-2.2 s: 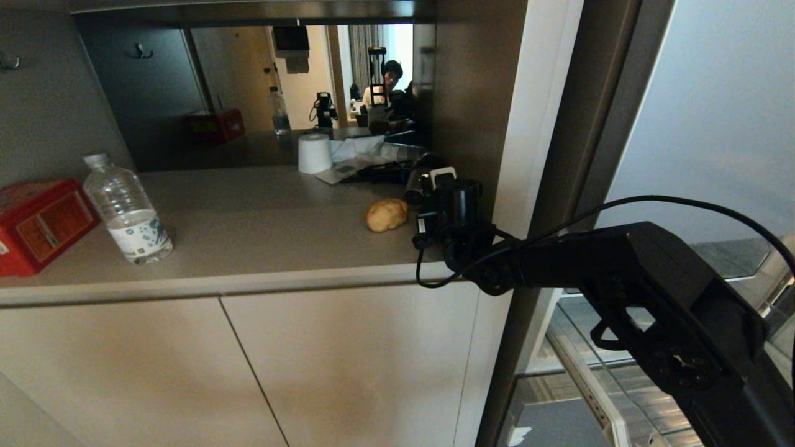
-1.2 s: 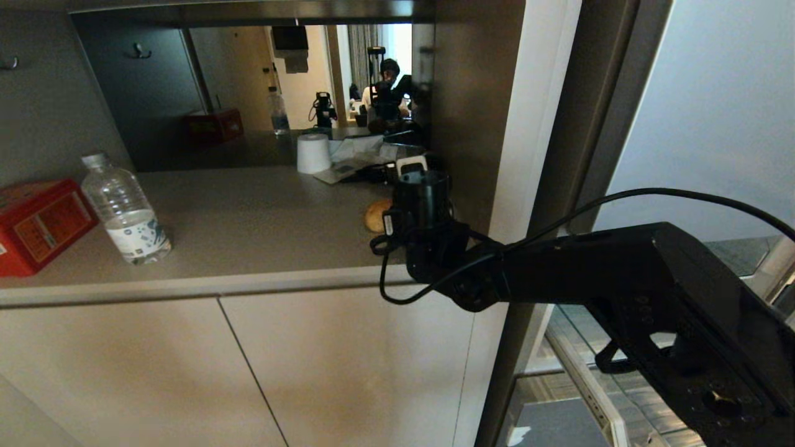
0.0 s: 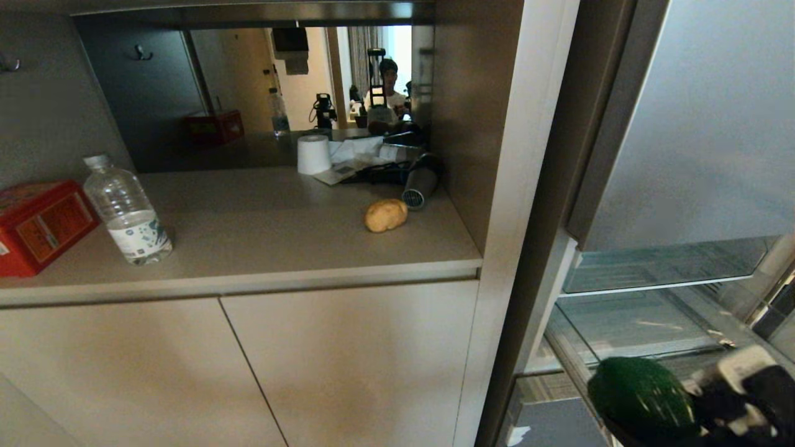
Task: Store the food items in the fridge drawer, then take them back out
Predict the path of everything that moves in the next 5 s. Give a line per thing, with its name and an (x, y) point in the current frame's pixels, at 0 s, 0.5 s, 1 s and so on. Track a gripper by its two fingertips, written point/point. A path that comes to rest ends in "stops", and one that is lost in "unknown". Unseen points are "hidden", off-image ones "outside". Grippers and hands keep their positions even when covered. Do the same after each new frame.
green bell pepper: (641, 401) (670, 396) (699, 391) (707, 379) (697, 368) (695, 370) (680, 393) (667, 402) (667, 402) hidden (667, 402)
robot's right gripper: (606, 408)/(657, 388) outside (720, 405)/(787, 424) (681, 376)/(738, 396) (674, 361)/(724, 378) (673, 362)/(721, 377) (663, 359)/(726, 379) (675, 341)/(730, 356) (661, 373)/(663, 373) (558, 342)/(560, 342) (429, 258)/(460, 245)

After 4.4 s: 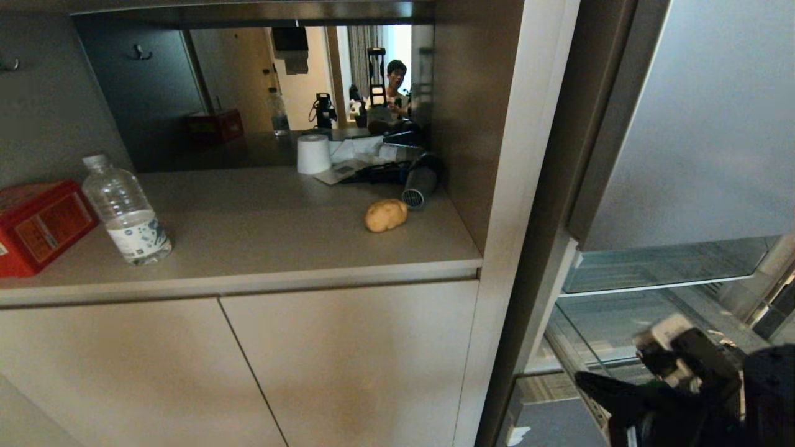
robot's right gripper: (580, 370)/(581, 369) (453, 264)/(477, 254) (375, 233)/(421, 214) (361, 175)/(413, 164) (375, 184)/(425, 175) (370, 200)/(418, 186) (365, 211)/(412, 194) (367, 217)/(413, 200) (371, 218)/(416, 201) (372, 218)/(417, 201) (379, 216)/(424, 200)

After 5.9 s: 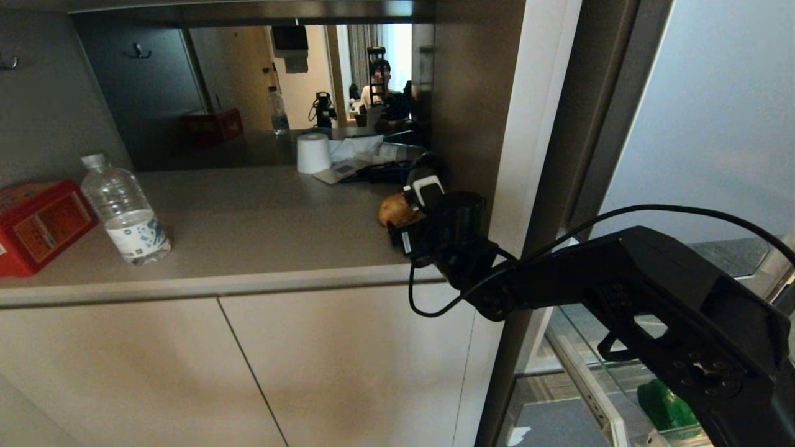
robot's right gripper: (389, 218)/(437, 202) (380, 210)/(427, 195) (382, 214)/(428, 200) (395, 210)/(417, 203) (408, 197)/(409, 197) (412, 210)/(413, 209) (454, 285)/(456, 284) (514, 368)/(516, 366) (571, 408)/(572, 406) (575, 418)/(576, 416) (581, 412)/(582, 410)

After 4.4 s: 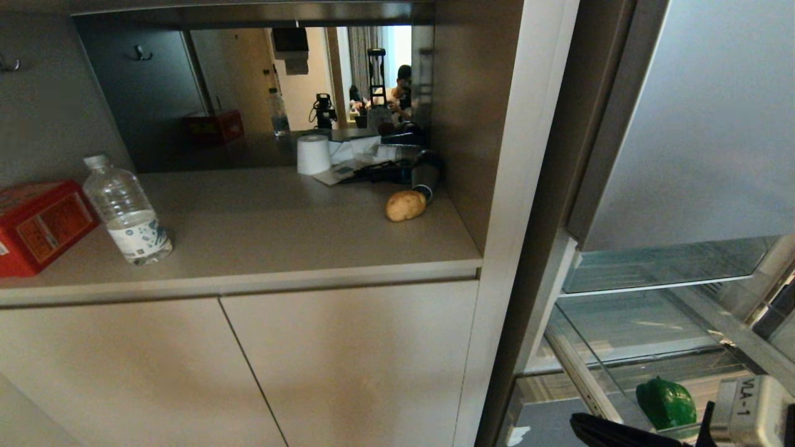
green bell pepper: (667, 402) (670, 407) (676, 416) (676, 416) hidden (676, 416) stops
robot's right gripper: (575, 418)/(576, 416) (580, 415)/(581, 413) (576, 407)/(577, 405) (521, 353)/(523, 352) (405, 235)/(433, 224) (417, 209)/(462, 197) (402, 191)/(455, 180) (386, 179)/(441, 172) (395, 184)/(446, 178) (389, 191)/(439, 183) (389, 196)/(437, 185)

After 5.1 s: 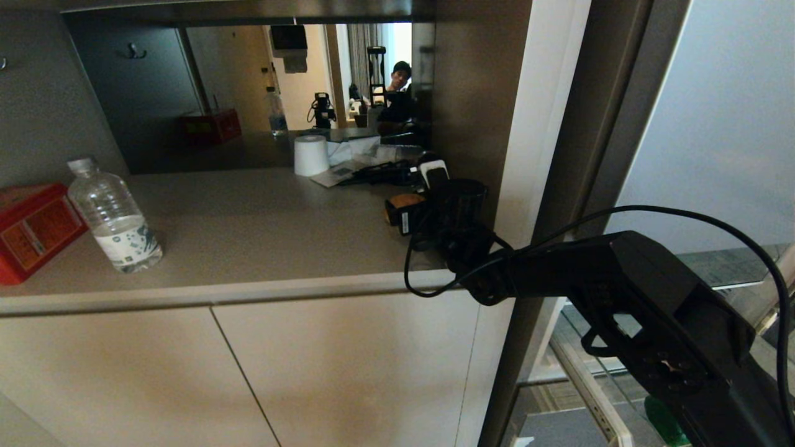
robot's right gripper: (389, 197)/(436, 186) (386, 203)/(432, 191) (383, 215)/(428, 201) (388, 215)/(426, 204) (407, 210)/(408, 210) (412, 198)/(413, 197) (427, 241)/(429, 240) (730, 364)/(729, 362) outside outside outside

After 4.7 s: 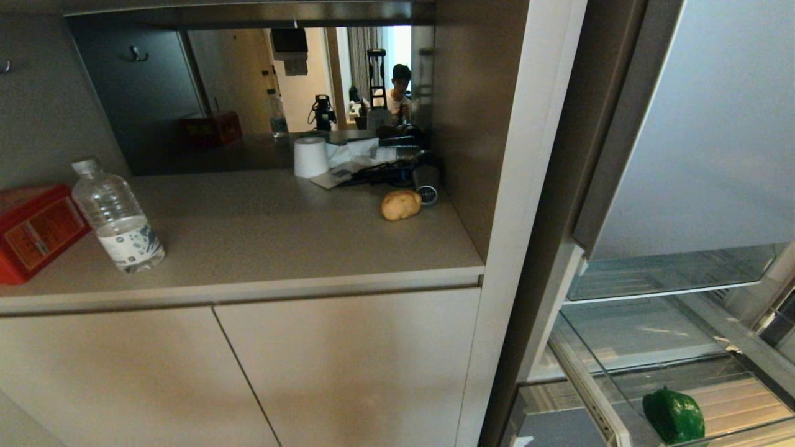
green bell pepper: (676, 416) (676, 416) (676, 416) (689, 415) (710, 416) (713, 421) (717, 443) stops
potato: (401, 204) (401, 204) (401, 204) (413, 204) (431, 204) (432, 207) (427, 226) stops
black hair dryer: (417, 176) (417, 176) (417, 176) (428, 176) (444, 177) (445, 179) (440, 196) stops
robot's right gripper: outside outside outside outside outside outside outside outside outside (781, 342)/(780, 340) (518, 268)/(519, 267)

